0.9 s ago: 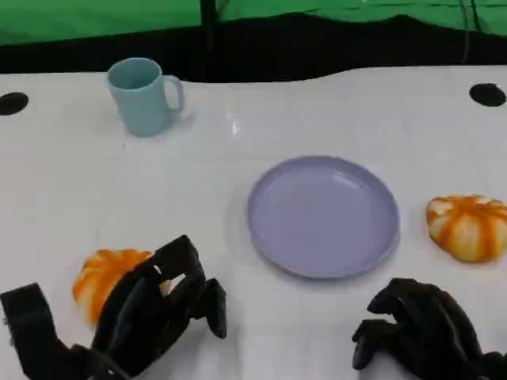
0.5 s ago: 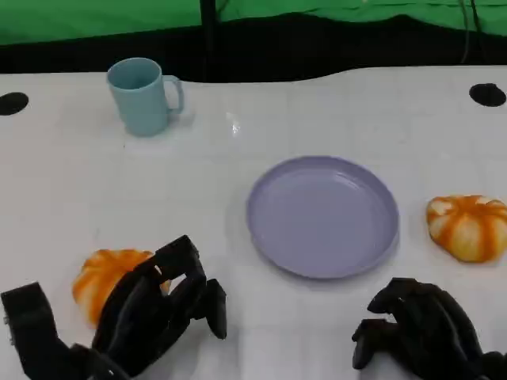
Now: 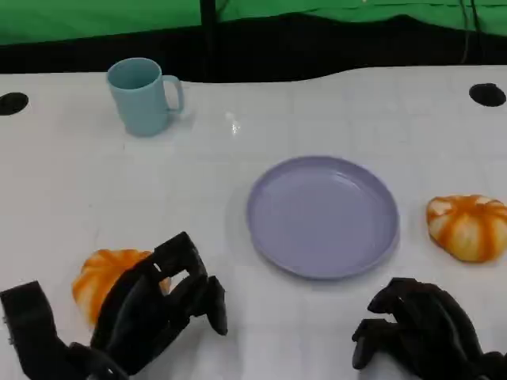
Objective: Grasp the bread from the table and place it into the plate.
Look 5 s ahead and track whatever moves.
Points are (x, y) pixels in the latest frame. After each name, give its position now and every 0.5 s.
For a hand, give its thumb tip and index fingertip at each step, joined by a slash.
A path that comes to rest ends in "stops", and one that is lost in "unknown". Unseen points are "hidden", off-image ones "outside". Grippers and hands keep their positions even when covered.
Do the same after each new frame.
orange striped bread roll: (120, 288) (120, 288) (120, 288) (120, 288) (120, 288) (119, 282) (120, 267) (124, 248) (152, 215) (201, 185) (253, 173)
left robot hand: (222, 332)/(205, 283) (200, 276)/(219, 219) (159, 294)/(195, 216) (133, 311)/(175, 225) (131, 318)/(163, 246) (131, 310)/(155, 250) (140, 294)/(154, 240) (155, 275)/(157, 225) (186, 245)/(186, 195) (232, 215)/(236, 166) (280, 204)/(290, 158)

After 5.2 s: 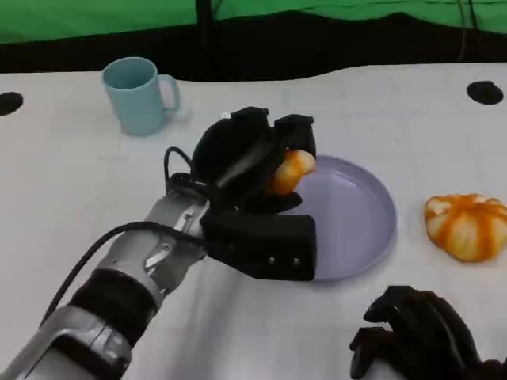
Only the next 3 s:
orange striped bread roll: (274, 168) (312, 181) (319, 189) (325, 212) (328, 226) stops
left robot hand: (299, 199)/(311, 155) (334, 214)/(351, 171) (321, 220)/(356, 172) (316, 210)/(352, 154) (305, 213)/(337, 159) (284, 233)/(305, 197) (264, 254)/(273, 236)

